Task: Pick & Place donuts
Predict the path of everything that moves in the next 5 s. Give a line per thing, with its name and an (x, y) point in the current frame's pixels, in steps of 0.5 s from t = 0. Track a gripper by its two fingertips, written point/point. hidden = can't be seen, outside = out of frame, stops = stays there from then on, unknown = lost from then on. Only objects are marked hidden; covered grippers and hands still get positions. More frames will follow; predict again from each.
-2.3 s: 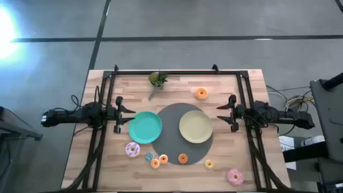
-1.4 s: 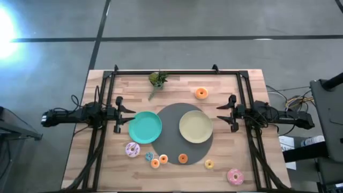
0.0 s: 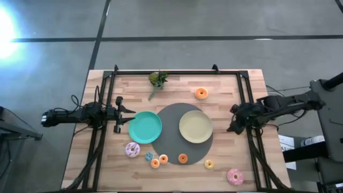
pink frosted donut: (235, 176) (235, 176) (235, 176) (235, 176) (234, 173) (232, 169) hidden hidden hidden (204, 128) (204, 128)
robot's right gripper: (228, 132)/(231, 128) (240, 155)/(239, 148) (241, 173)/(238, 165) (237, 175)/(236, 167) (234, 174)/(234, 169) (225, 146)/(225, 145) (208, 123)/(209, 123) (205, 128)/(207, 125) (205, 120)/(210, 114) (202, 107)/(204, 100) (202, 100)/(202, 93)

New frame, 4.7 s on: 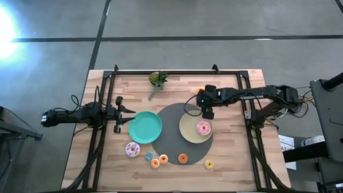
chocolate frosted donut: (201, 93) hidden hidden hidden hidden hidden hidden (179, 74) (175, 68) (166, 66) (164, 65)
robot's left gripper: (136, 114)/(136, 118) (136, 114)/(136, 118) (136, 114)/(136, 118) (136, 114)/(136, 118) (136, 114)/(136, 118) (136, 114)/(136, 118) (135, 112)/(135, 116) (113, 90)/(109, 91) (130, 92)/(127, 92) (140, 80)/(137, 80) (150, 71)/(147, 71)
robot's right gripper: (203, 107)/(203, 99) (200, 99)/(200, 92) (198, 97)/(199, 91) (199, 101)/(201, 95) (197, 100)/(199, 97) (188, 98)/(188, 98) (183, 76)/(182, 76) (179, 72)/(179, 72) (175, 67)/(175, 67) (167, 65)/(167, 65) (165, 65)/(165, 65)

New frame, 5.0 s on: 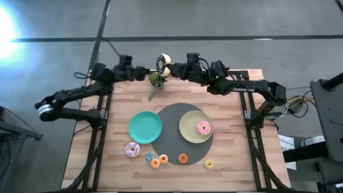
chocolate frosted donut: (163, 65) (163, 67) (164, 68) (163, 68) (163, 68) (162, 69) (162, 71) (171, 85) (183, 109) (189, 115) (190, 118)
robot's left gripper: (151, 71)/(148, 71) (154, 64)/(151, 64) (156, 63)/(151, 63) (159, 63)/(154, 64) (162, 67)/(157, 67) (163, 67)/(158, 68) (162, 69)/(161, 70) (172, 82)/(172, 82) (182, 111)/(183, 112) (191, 116)/(192, 118) (191, 111)/(192, 115)
robot's right gripper: (165, 65)/(165, 65) (166, 67)/(166, 67) (167, 67)/(166, 67) (166, 68)/(166, 68) (166, 68)/(166, 68) (165, 68)/(164, 68) (164, 72)/(163, 72) (194, 68)/(200, 68) (201, 70)/(208, 70) stops

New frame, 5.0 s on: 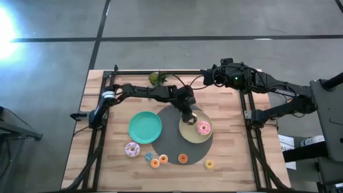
purple frosted donut: (132, 150) (132, 150) (132, 150) (132, 150) (132, 150) (132, 150) (132, 152) (143, 133) (166, 117) (182, 118) (189, 126)
robot's left gripper: (191, 111)/(192, 115) (185, 105)/(186, 109) (152, 109)/(153, 113) (128, 131)/(130, 136) (128, 143)/(129, 147) (129, 145)/(131, 149) (129, 152)/(129, 152) (133, 137)/(133, 137) (162, 109)/(162, 109) (185, 116)/(185, 116) (188, 124)/(188, 124)
robot's right gripper: (201, 71)/(207, 71) (201, 72)/(207, 71) (196, 78)/(202, 76) (189, 80)/(195, 76) (190, 77)/(196, 73) (191, 75)/(197, 71) (191, 75)/(197, 72) (190, 77)/(196, 73) (197, 73)/(203, 69) (209, 70)/(216, 66) (212, 72)/(218, 68)

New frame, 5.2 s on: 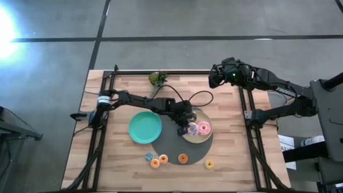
small yellow donut: (209, 164) (209, 164) (209, 164) (209, 164) (209, 164) hidden hidden hidden (175, 134) (166, 133) (158, 132)
robot's left gripper: (188, 125)/(188, 126) (187, 125)/(187, 129) (182, 111)/(182, 116) (158, 106)/(160, 110) (148, 106)/(150, 110) (148, 108)/(150, 111) (148, 109)/(150, 112) (148, 110)/(150, 113) (140, 112)/(142, 115) (137, 110)/(139, 112) (133, 106)/(135, 108)
robot's right gripper: (211, 73)/(218, 69) (212, 73)/(219, 70) (210, 81)/(217, 77) (216, 122)/(221, 117) (213, 153)/(217, 148) (210, 165)/(213, 159) (209, 164)/(211, 160) (199, 158)/(200, 157) (167, 129)/(167, 128) (151, 129)/(151, 129) (154, 132)/(155, 128)

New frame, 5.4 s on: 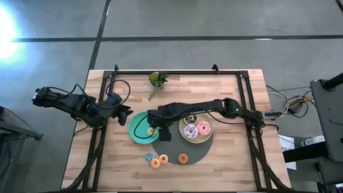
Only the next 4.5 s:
small orange donut with red icing: (183, 158) (183, 158) (183, 158) (183, 158) (183, 158) (183, 158) hidden hidden hidden (153, 99)
robot's left gripper: (131, 108)/(133, 111) (131, 110)/(133, 112) (131, 109)/(134, 112) (132, 111)/(135, 113) (132, 111)/(135, 114) (132, 111)/(135, 114) (132, 111)/(135, 114) (133, 111)/(135, 114) (138, 108)/(139, 112) (140, 101)/(144, 105)
robot's right gripper: (161, 131)/(161, 124) (179, 137)/(177, 131) (191, 166)/(187, 159) (187, 165)/(184, 159) (186, 165)/(183, 160) (186, 164)/(184, 160) (183, 157)/(183, 156) (171, 142)/(171, 142) (158, 103)/(158, 103) (152, 93)/(152, 93)

